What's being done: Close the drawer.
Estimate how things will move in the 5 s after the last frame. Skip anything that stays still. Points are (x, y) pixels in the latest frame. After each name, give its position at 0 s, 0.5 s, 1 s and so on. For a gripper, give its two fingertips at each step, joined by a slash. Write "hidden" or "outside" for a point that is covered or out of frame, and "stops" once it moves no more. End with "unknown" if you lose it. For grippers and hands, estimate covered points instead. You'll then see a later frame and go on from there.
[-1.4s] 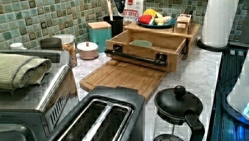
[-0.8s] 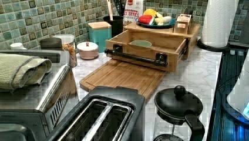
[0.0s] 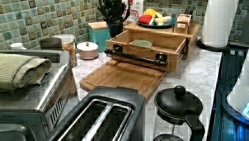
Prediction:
wooden drawer with black handle: (146, 50) (146, 50) (146, 50) (146, 50) (147, 49) (148, 47) (152, 44) (158, 39) stops
small green bowl: (141, 46) (141, 46) (141, 46) (141, 46) (142, 45) (143, 44) (147, 41) hidden hidden hidden hidden
black robot gripper: (114, 38)/(112, 37) (110, 48)/(108, 47) (112, 59)/(110, 58) (121, 71)/(119, 70) (128, 70)/(126, 69) (134, 65)/(132, 64) (137, 60)/(135, 60) (145, 51)/(143, 51) (147, 49)/(145, 49) stops

